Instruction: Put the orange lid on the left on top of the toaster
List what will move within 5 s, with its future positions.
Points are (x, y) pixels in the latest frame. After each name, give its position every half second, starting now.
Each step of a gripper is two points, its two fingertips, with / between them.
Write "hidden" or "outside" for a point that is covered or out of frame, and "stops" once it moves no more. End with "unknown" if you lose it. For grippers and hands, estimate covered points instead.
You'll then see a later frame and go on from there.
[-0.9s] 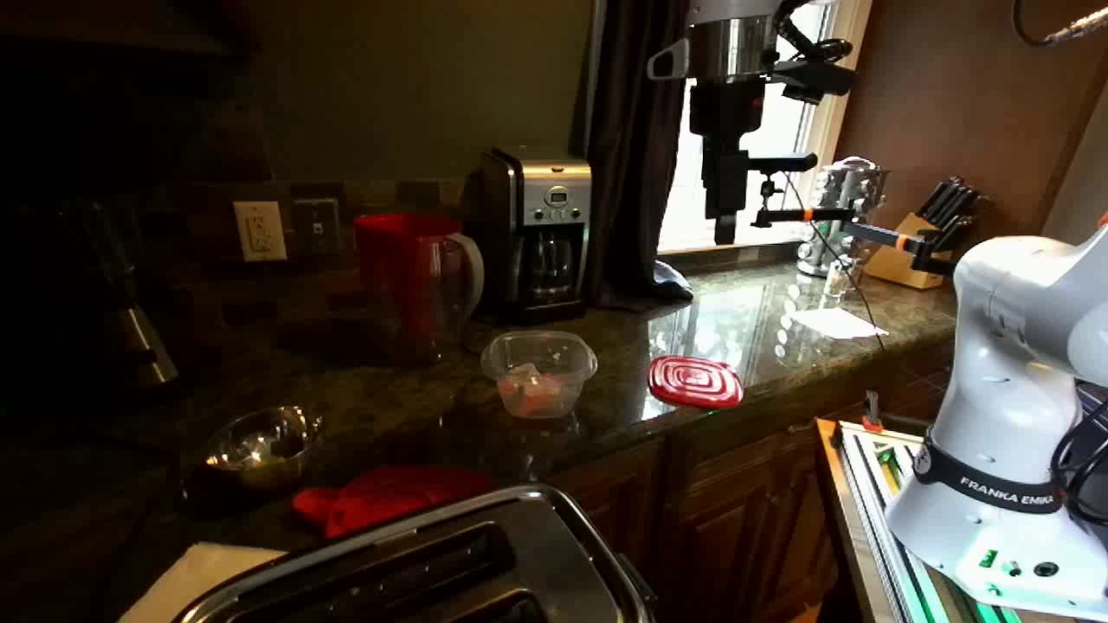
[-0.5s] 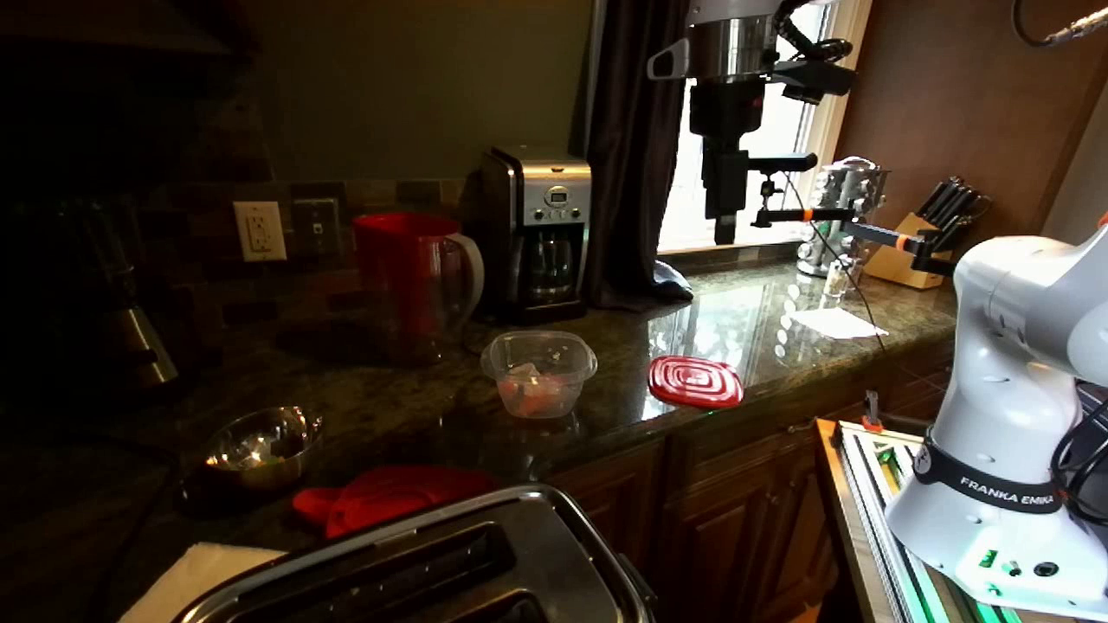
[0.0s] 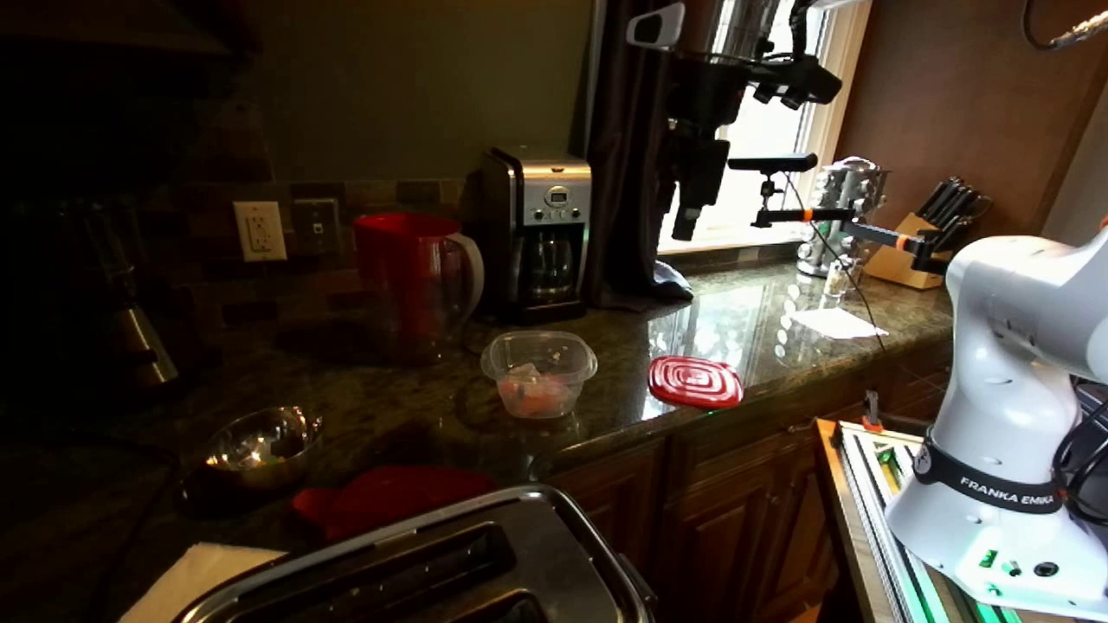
red-orange pitcher lid: (402, 507) (402, 507) (402, 507) (402, 507) (402, 507) (402, 507) (402, 507) (402, 508) (402, 509) (402, 510) (372, 524)
gripper: (660, 213)/(679, 238) (603, 249)/(646, 288) (592, 286)/(647, 328) (574, 330)/(653, 378) (571, 458)/(666, 492) (557, 476)/(649, 507) (521, 496)/(608, 532) (487, 509)/(556, 539) (472, 537)/(523, 561) (477, 553)/(501, 564) (484, 555)/(489, 557)

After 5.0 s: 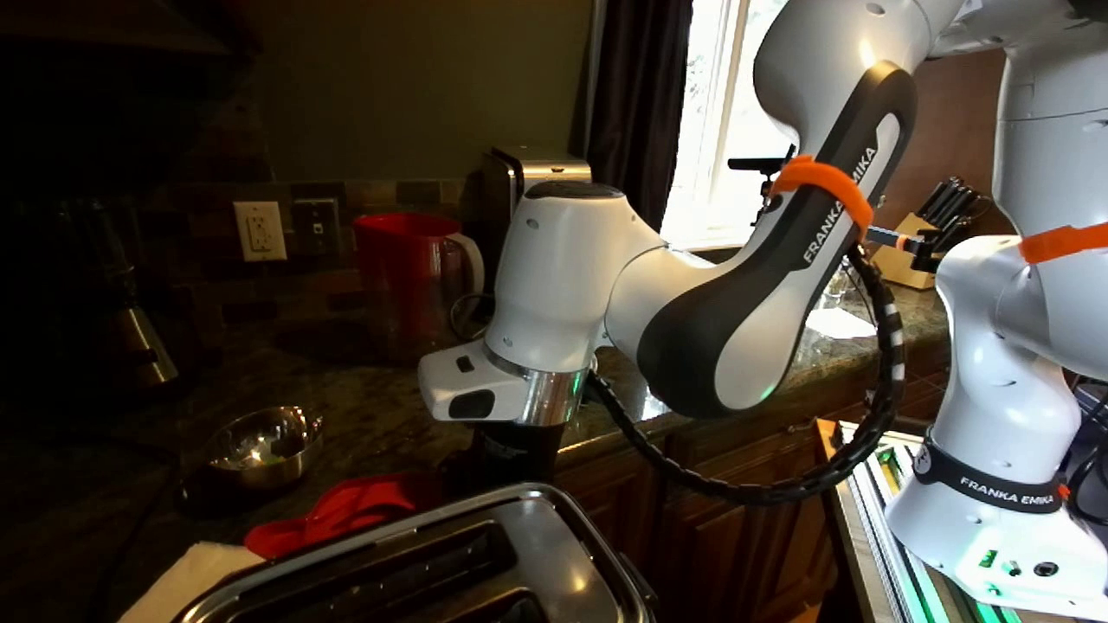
red-orange pitcher lid: (372, 524) (385, 445) (436, 374) (498, 317) (620, 308) (701, 351) (720, 439) (635, 501) (571, 556) (500, 593) (436, 598)
gripper: (484, 555)/(489, 557) (494, 475)/(499, 478) (563, 402)/(570, 405) (629, 308)/(636, 310) (760, 290)/(769, 290) (867, 278)/(877, 278) (905, 349)/(915, 348) (807, 427)/(817, 427) (753, 492)/(764, 492) (699, 563)/(711, 563) (626, 577)/(638, 578)

